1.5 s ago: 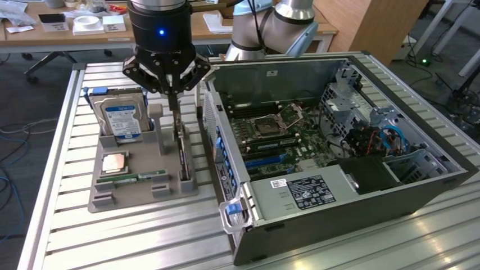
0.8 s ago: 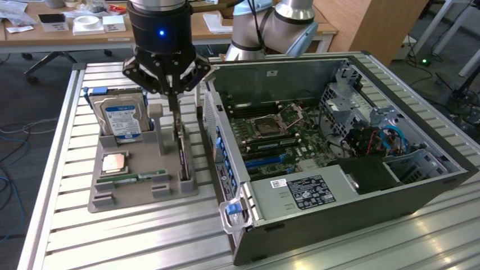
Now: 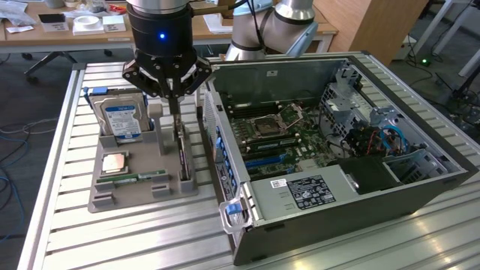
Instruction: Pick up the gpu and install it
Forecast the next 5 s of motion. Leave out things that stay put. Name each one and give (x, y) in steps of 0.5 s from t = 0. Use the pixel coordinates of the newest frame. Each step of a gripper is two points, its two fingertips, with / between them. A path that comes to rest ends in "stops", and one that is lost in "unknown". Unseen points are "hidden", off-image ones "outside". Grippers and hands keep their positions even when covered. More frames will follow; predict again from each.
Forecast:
gripper: (174, 109)/(174, 109) (174, 109)/(174, 109) (174, 109)/(174, 109) (174, 109)/(174, 109) (176, 109)/(172, 109) (182, 109)/(167, 110) (185, 108)/(163, 109) (186, 111)/(163, 112) (186, 114)/(164, 116) (186, 118)/(165, 120) (186, 121)/(165, 123)

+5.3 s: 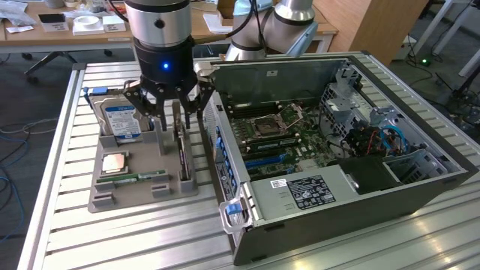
gripper: (187, 123)/(166, 125) (187, 127)/(166, 129) (187, 130)/(167, 132) (187, 133)/(167, 135) (188, 136)/(168, 138) stops

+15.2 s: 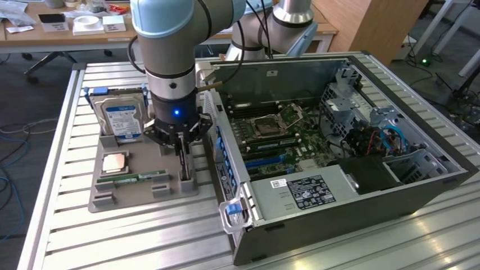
graphics card: (181, 148) (181, 147) (181, 146) (181, 146) (181, 144) (181, 143) (181, 141) (181, 138) (180, 136) (180, 133) (180, 130)
gripper: (186, 148)/(178, 149) (186, 148)/(178, 149) (186, 146)/(178, 147) (186, 144)/(178, 145) (186, 143)/(178, 144) (185, 141)/(177, 142) (185, 138)/(177, 139) (185, 135)/(177, 136) (185, 132)/(176, 133) (184, 130)/(176, 131) (184, 127)/(176, 128)

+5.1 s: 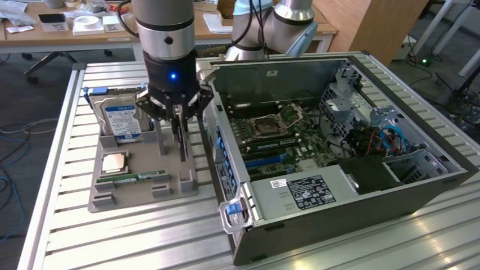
graphics card: (180, 130) (179, 127) (179, 123) (179, 119) (179, 114) (178, 109) (178, 103) (177, 97) (177, 91) (176, 85) (175, 82)
gripper: (184, 126)/(176, 127) (184, 123)/(175, 124) (184, 120)/(175, 121) (183, 116)/(174, 117) (183, 111)/(174, 112) (182, 107)/(173, 107) (182, 101)/(173, 102) (182, 94)/(172, 95) (181, 87)/(171, 88) (180, 81)/(170, 82) (180, 80)/(170, 81)

